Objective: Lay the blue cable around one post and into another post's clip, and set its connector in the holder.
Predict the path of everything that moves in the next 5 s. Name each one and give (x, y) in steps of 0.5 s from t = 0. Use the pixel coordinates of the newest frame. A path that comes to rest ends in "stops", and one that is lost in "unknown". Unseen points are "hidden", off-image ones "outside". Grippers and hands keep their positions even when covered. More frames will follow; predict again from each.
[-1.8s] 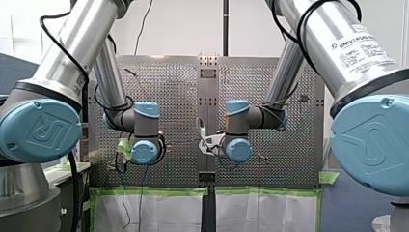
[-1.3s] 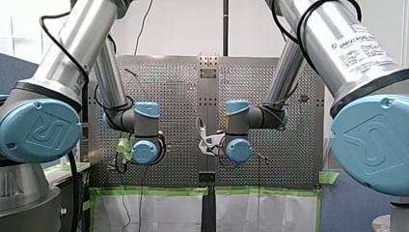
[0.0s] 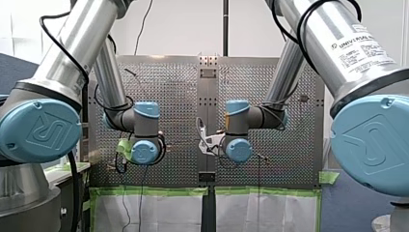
blue cable: (146, 168) (146, 168) (144, 170) (142, 176) (143, 176) (148, 167) (150, 157) (148, 149) (142, 140) (135, 131) (131, 127)
robot's left gripper: (161, 141) (160, 141) (160, 142) (153, 161) (157, 161) (162, 141) (159, 117) (153, 93) (145, 68) (141, 42) (130, 12)
robot's right gripper: (222, 138) (223, 144) (224, 144) (224, 144) (226, 142) (230, 118) (223, 89) (213, 72) (206, 74) (198, 70) (194, 61)

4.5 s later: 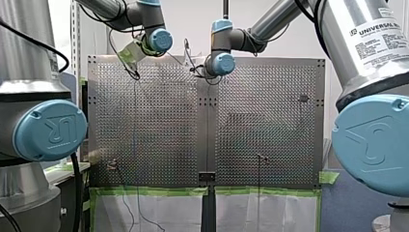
blue cable: (135, 131) (131, 127) (127, 123) (129, 120) (131, 119) (125, 111) (119, 104) (120, 101) (122, 100) (128, 99) (136, 103)
robot's left gripper: (141, 42) (130, 12) (128, 17) (126, 43) (120, 59) (110, 61) (99, 71) (89, 71) (108, 66) (114, 74) (118, 76)
robot's right gripper: (198, 70) (194, 61) (191, 52) (192, 55) (193, 66) (193, 68) (200, 71) (213, 81) (230, 94) (246, 103) (260, 113)

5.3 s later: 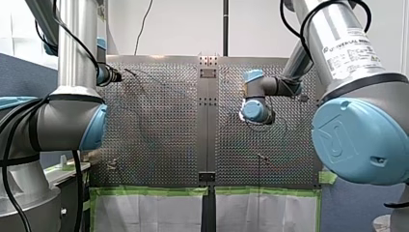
blue cable: (142, 106) (148, 110) (155, 113) (161, 119) (164, 123) (164, 126) stops
robot's right gripper: (271, 118) (284, 136) (299, 164) (308, 171) (314, 180) (298, 188) (293, 179) (301, 168) (307, 155) (298, 154) (301, 151)

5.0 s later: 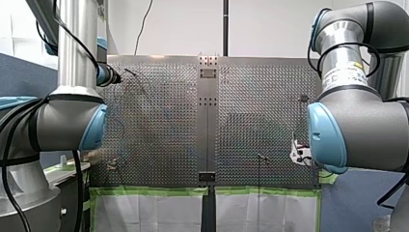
robot's left gripper: (118, 78) (120, 78) (123, 74) (120, 77) (122, 72) (126, 69) (125, 62) (120, 58) (117, 42) (117, 57) (118, 58)

